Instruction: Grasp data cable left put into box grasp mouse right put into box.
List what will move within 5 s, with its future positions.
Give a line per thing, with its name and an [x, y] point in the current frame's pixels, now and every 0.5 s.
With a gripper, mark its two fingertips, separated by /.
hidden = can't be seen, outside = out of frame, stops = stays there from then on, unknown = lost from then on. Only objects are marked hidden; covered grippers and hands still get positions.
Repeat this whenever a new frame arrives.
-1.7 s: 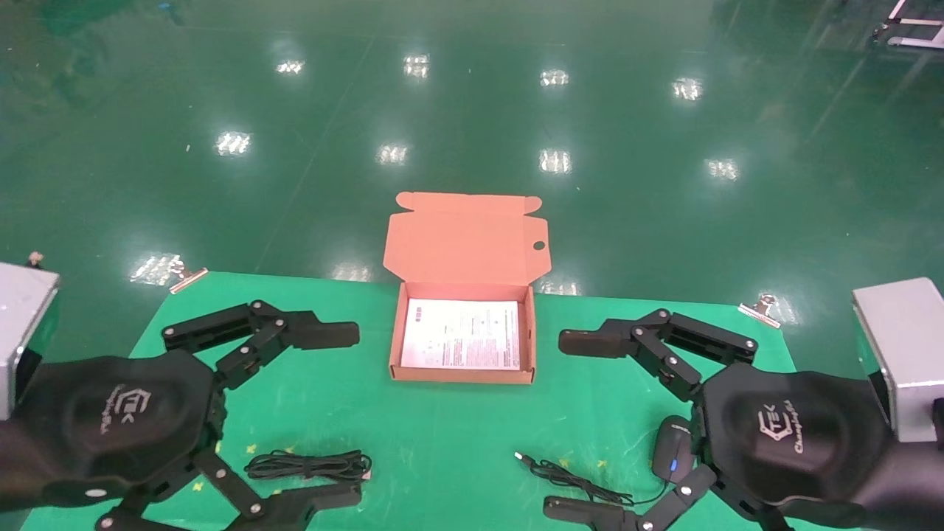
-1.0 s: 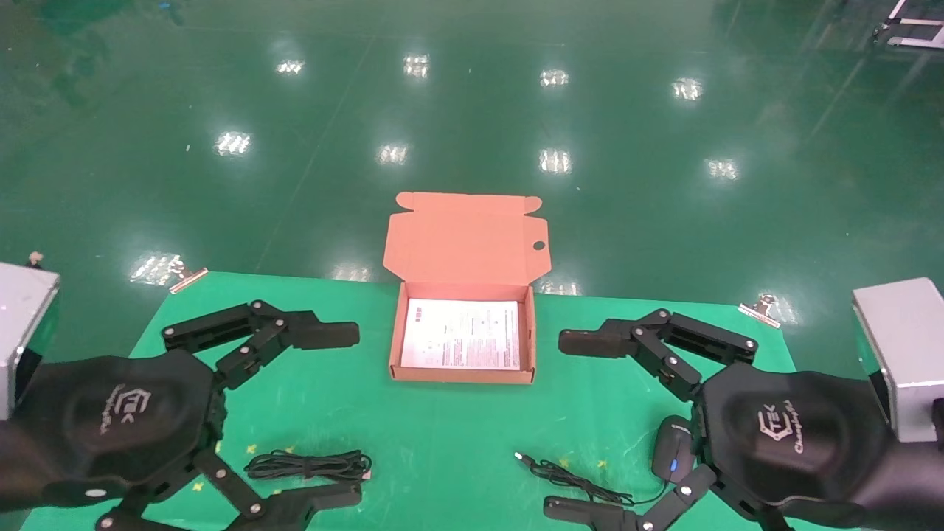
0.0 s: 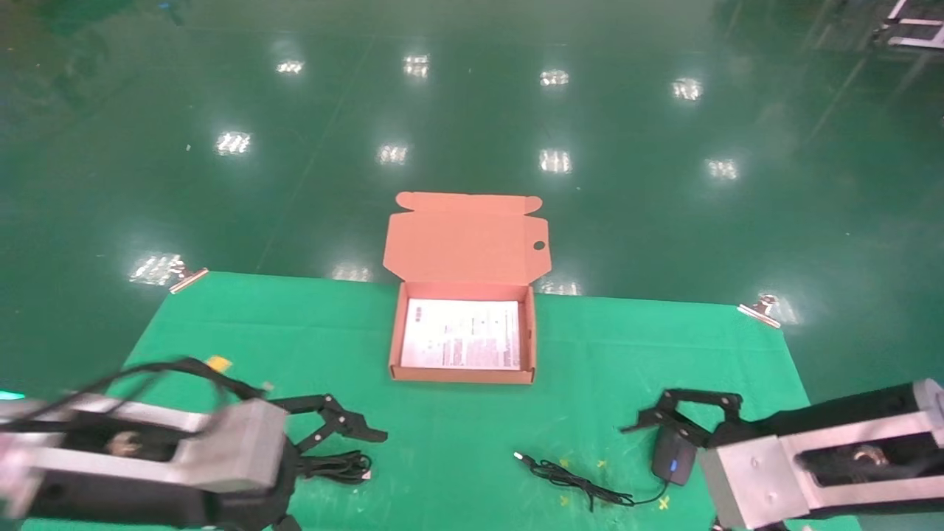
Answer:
black coiled data cable: [308, 466] [308, 466] [308, 466] [308, 466] [308, 466] [308, 466] [310, 453] [315, 419] [320, 385] [328, 338] [341, 272]
black wired mouse: [673, 450] [673, 450] [673, 450] [673, 450] [673, 450] [673, 450] [669, 438] [660, 407] [650, 377] [624, 335] [572, 277]
robot's left gripper: outside/[384, 456] outside/[340, 476] [316, 527]/[319, 462] [317, 510]/[313, 452] [311, 504]/[306, 449] [308, 503]/[303, 450] [310, 495]/[307, 457] [311, 484]/[310, 469] [309, 437]/[309, 429] [349, 311]/[348, 303] [367, 220]/[366, 211]
robot's right gripper: outside/[615, 450] outside/[647, 469] [671, 516]/[650, 448] [641, 524]/[628, 458] outside/[610, 472] outside/[608, 477] [614, 525]/[607, 485] [609, 512]/[607, 498] [618, 427]/[618, 423] [572, 201]/[573, 197] [496, 115]/[497, 112]

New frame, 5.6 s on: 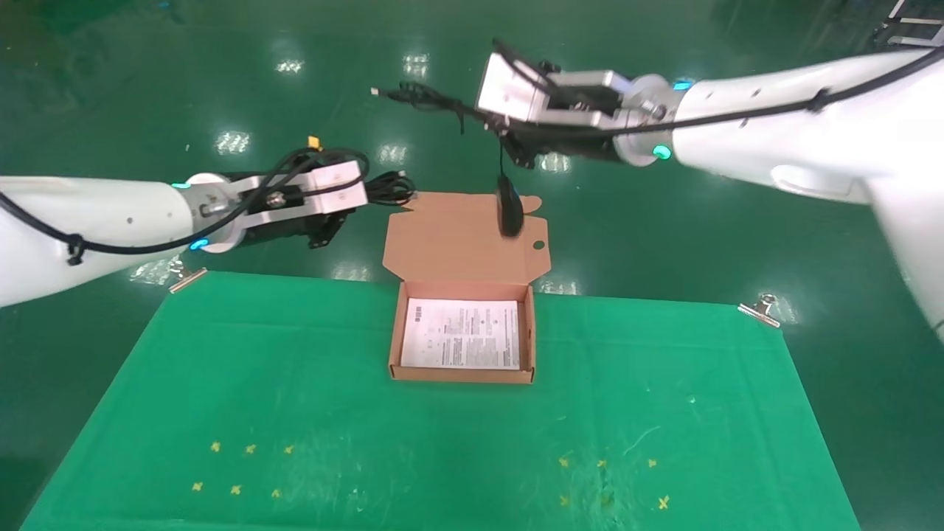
black coiled data cable: [356, 193] [316, 217] [302, 227] [302, 227] [302, 227] [302, 227] [359, 254] [430, 294] [465, 316] [466, 324] [463, 326]
black wired mouse: [509, 207] [501, 259] [479, 304] [442, 332] [434, 348] [437, 351] [443, 353] stops
robot's left gripper: [337, 214]/[335, 206] [295, 239]/[293, 231] [291, 241]/[290, 233] [291, 241]/[289, 233] [291, 241]/[289, 233] [294, 242]/[292, 235] [351, 270]/[350, 263] [431, 304]/[430, 297] [458, 322]/[458, 315] [462, 327]/[461, 317] [459, 258]/[452, 231]
robot's right gripper: [480, 136]/[480, 133] [474, 203]/[475, 200] [455, 259]/[456, 256] [421, 284]/[421, 281] [444, 310]/[445, 307] [465, 323]/[466, 320] [490, 302]/[495, 292] [581, 280]/[594, 250] [640, 311]/[660, 260] [651, 317]/[672, 259] [653, 277]/[668, 213]

